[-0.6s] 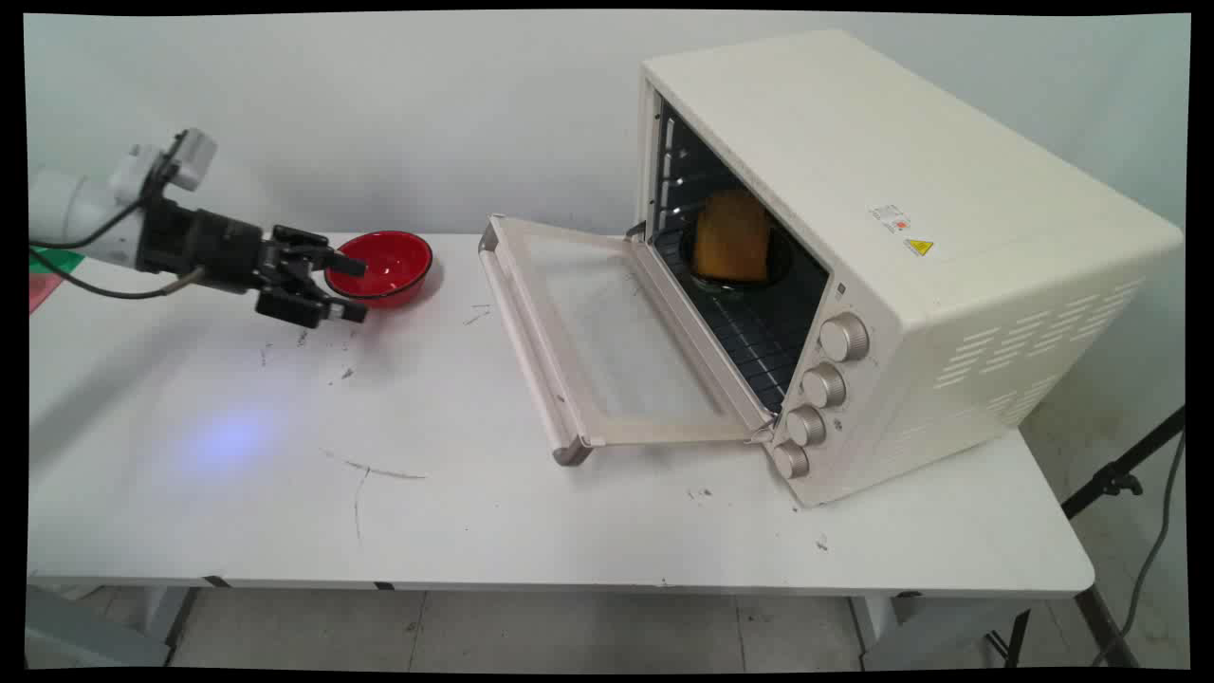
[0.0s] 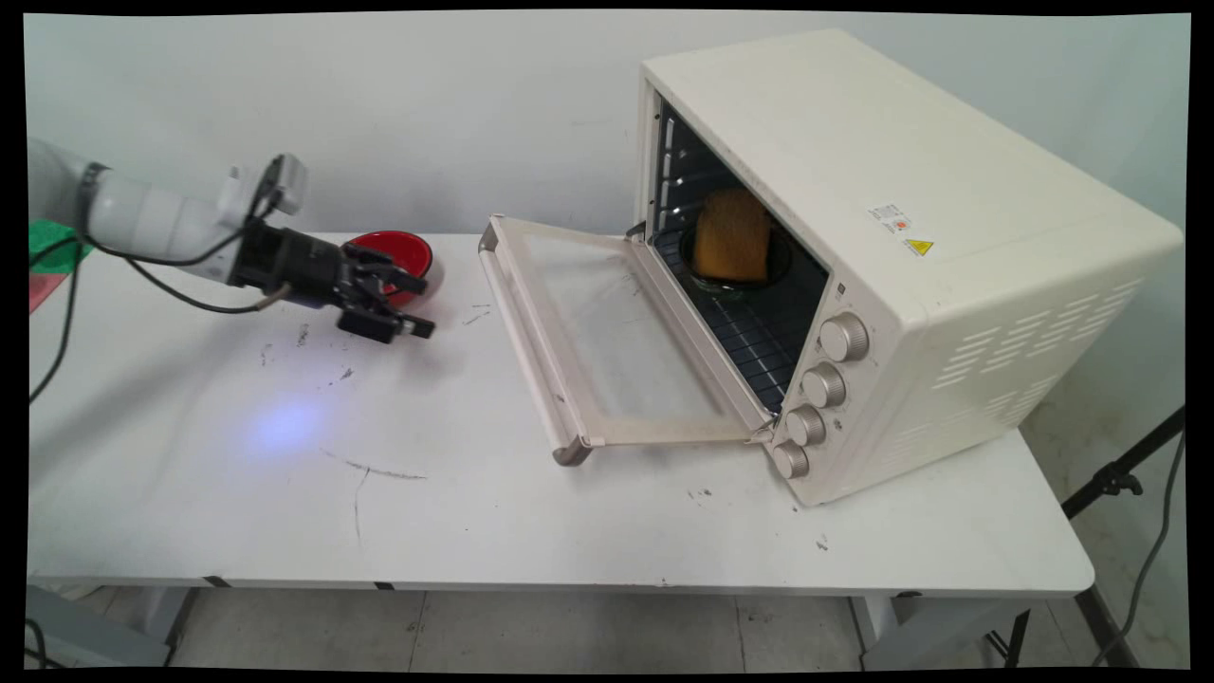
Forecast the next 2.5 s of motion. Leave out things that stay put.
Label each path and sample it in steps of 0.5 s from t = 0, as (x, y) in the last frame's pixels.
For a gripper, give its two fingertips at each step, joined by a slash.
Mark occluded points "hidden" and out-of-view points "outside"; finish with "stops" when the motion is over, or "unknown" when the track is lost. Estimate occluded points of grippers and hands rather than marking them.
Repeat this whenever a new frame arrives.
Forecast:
glass oven door: (624, 336) (624, 336) (624, 336) (626, 331) (632, 315) (649, 290)
robot gripper: (425, 286)/(433, 330) (488, 317)/(490, 328) (524, 319)/(524, 328) (536, 317)/(536, 326) (553, 284)/(553, 294) (575, 230)/(575, 237)

